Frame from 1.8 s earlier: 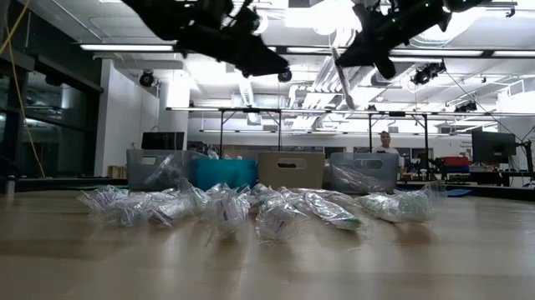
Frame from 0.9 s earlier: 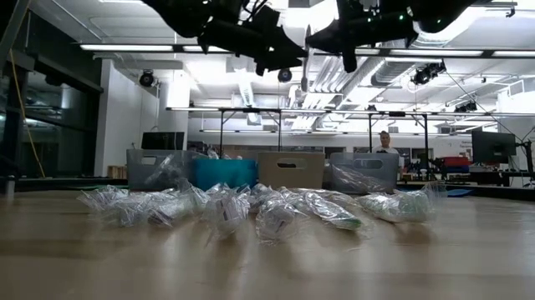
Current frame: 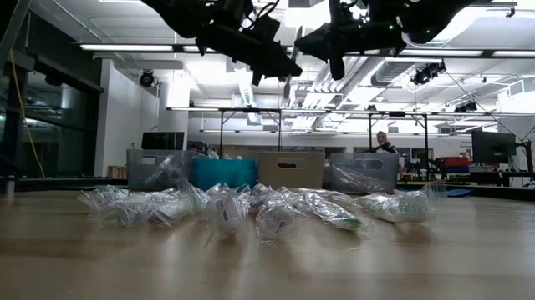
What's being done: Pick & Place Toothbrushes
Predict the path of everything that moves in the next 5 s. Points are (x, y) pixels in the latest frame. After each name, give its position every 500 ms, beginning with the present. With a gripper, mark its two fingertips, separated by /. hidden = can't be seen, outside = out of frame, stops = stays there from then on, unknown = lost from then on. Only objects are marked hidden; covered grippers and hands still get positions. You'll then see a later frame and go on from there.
plastic-wrapped toothbrush: (292, 63) (288, 87) (284, 111) (284, 132) (287, 149) (288, 163) stops
robot's left gripper: (301, 72)/(302, 71) (290, 88)/(290, 88) (278, 120)/(277, 121) (280, 141)/(279, 142) (283, 151)/(282, 151) (283, 149)/(277, 153) (280, 123)/(275, 126) (267, 118)/(266, 118) (257, 101)/(257, 101) (222, 85)/(222, 85) (171, 73)/(171, 73)
robot's right gripper: (296, 44)/(296, 47) (315, 42)/(318, 58) (339, 42)/(344, 59) (344, 52)/(351, 67) (344, 54)/(352, 69) (346, 58)/(353, 72) (351, 66)/(359, 81) (370, 69)/(379, 85) (374, 73)/(389, 88) (371, 68)/(392, 84) (357, 102)/(386, 118)

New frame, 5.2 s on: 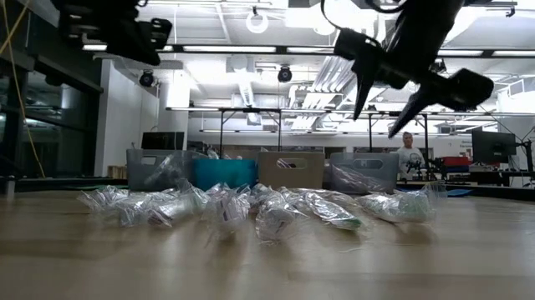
plastic-wrapped toothbrush: (408, 200) (408, 200) (408, 200) (408, 200) (408, 200) (410, 200) (439, 193) (414, 132) (335, 94) (301, 105) (296, 124)
robot's left gripper: (158, 62)/(158, 62) (142, 29)/(142, 29) (141, 27)/(141, 27) (141, 28)/(141, 28) (139, 30)/(139, 30) (138, 31)/(138, 31) (135, 33)/(135, 33) (144, 37)/(144, 37) (168, 54)/(167, 54) (176, 53)/(176, 53) (194, 40)/(194, 39)
robot's right gripper: (355, 121)/(387, 136) (349, 128)/(382, 142) (365, 139)/(403, 142) (371, 177)/(409, 176) (367, 186)/(403, 184) (378, 200)/(407, 197) (393, 198)/(396, 198) (373, 140)/(374, 140) (311, 86)/(311, 86) (298, 78)/(298, 78) (289, 94)/(289, 94)

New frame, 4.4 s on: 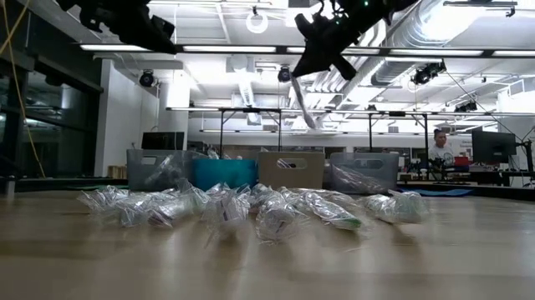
plastic-wrapped toothbrush: (302, 102) (297, 120) (293, 138) (288, 157) (287, 164) stops
robot's left gripper: (176, 52)/(175, 52) (192, 40)/(192, 40) (195, 41)/(195, 41) (195, 42)/(195, 41) (195, 42)/(195, 41) (194, 43)/(194, 43) (189, 47)/(189, 47) (180, 46)/(179, 46) (167, 38)/(166, 38) (151, 29)/(150, 29) (143, 26)/(142, 26)
robot's right gripper: (294, 75)/(294, 76) (292, 89)/(292, 89) (282, 116)/(282, 117) (280, 141)/(280, 141) (276, 140)/(282, 143) (289, 140)/(300, 148) (315, 125)/(329, 130) (335, 136)/(355, 139) (357, 130)/(387, 131) (369, 143)/(408, 145) (366, 186)/(409, 187)

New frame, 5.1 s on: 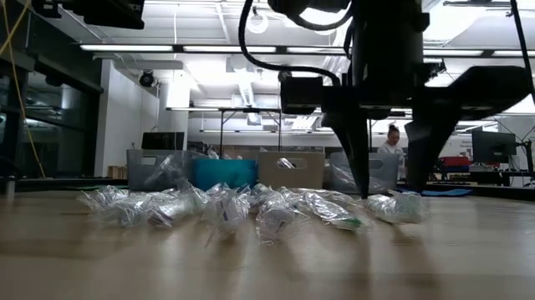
plastic-wrapped pale green toothbrush: (394, 208) (417, 192) (441, 177) (408, 75) (353, 75) (297, 57) (274, 32) (253, 33) (250, 37) (247, 41) (222, 94)
robot's left gripper: (143, 27)/(142, 26) (142, 28)/(141, 28) (146, 32)/(145, 32) (192, 44)/(185, 42) (247, 28)/(241, 18) (248, 37)/(247, 28) (247, 29)/(248, 18) (247, 27)/(248, 16) (247, 20)/(247, 17) (247, 26)/(247, 24) (227, 84)/(228, 82)
robot's right gripper: (368, 192)/(412, 194) (386, 216)/(417, 216) (428, 182)/(429, 182) (405, 78)/(405, 78) (358, 75)/(358, 75) (301, 64)/(301, 64) (278, 40)/(278, 40) (252, 36)/(252, 36) (253, 43)/(253, 43) (263, 27)/(265, 35) (305, 13)/(310, 29)

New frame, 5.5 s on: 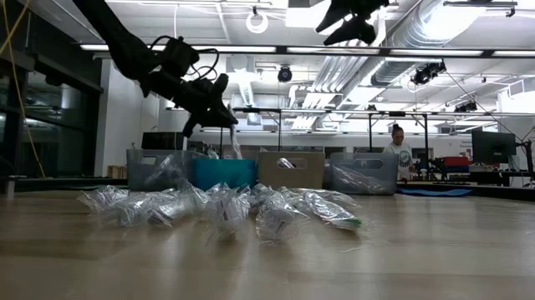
plastic-wrapped pale green toothbrush: (234, 137) (238, 148) (231, 158) stops
plastic-wrapped toothbrush: (328, 198) (328, 198) (328, 198) (328, 198) (328, 198) (328, 198) (328, 198) (328, 198) (330, 198) (335, 185) (348, 122)
robot's left gripper: (235, 126)/(237, 124) (239, 134)/(241, 131) (229, 147)/(241, 136) (229, 128)/(237, 118) (226, 65)/(224, 58) (204, 43)/(195, 36) (190, 23)/(180, 16) (188, 28)/(178, 20) (186, 32)/(175, 24) stops
robot's right gripper: (317, 31)/(324, 43) (322, 39)/(330, 50) (323, 40)/(332, 51) (331, 49)/(343, 60) (328, 41)/(346, 55) (319, 44)/(342, 58) (308, 98)/(336, 107) (303, 166)/(332, 168) (308, 189)/(331, 189) (319, 190)/(320, 190) (336, 123)/(336, 123)

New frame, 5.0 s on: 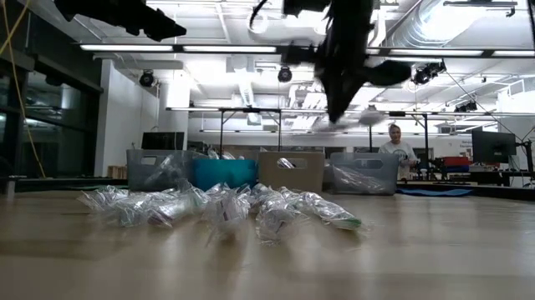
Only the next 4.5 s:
plastic-wrapped toothbrush: (348, 122) (348, 106) (352, 131) (355, 159) (356, 163) (357, 168) (358, 174) stops
robot's left gripper: (186, 32)/(175, 24) (186, 34)/(176, 26) (187, 38)/(179, 30) (186, 45)/(181, 39) (186, 46)/(181, 39) (185, 48)/(180, 42) (183, 49)/(177, 43) (183, 49)/(177, 43) (184, 46)/(176, 41) (181, 47)/(171, 40)
robot's right gripper: (336, 123)/(336, 123) (344, 92)/(344, 92) (343, 129)/(343, 129) (345, 154)/(345, 154) (351, 155)/(351, 155) (349, 155)/(356, 155) (342, 115)/(356, 118) (326, 93)/(343, 99) (319, 69)/(339, 79) (318, 118)/(346, 127)

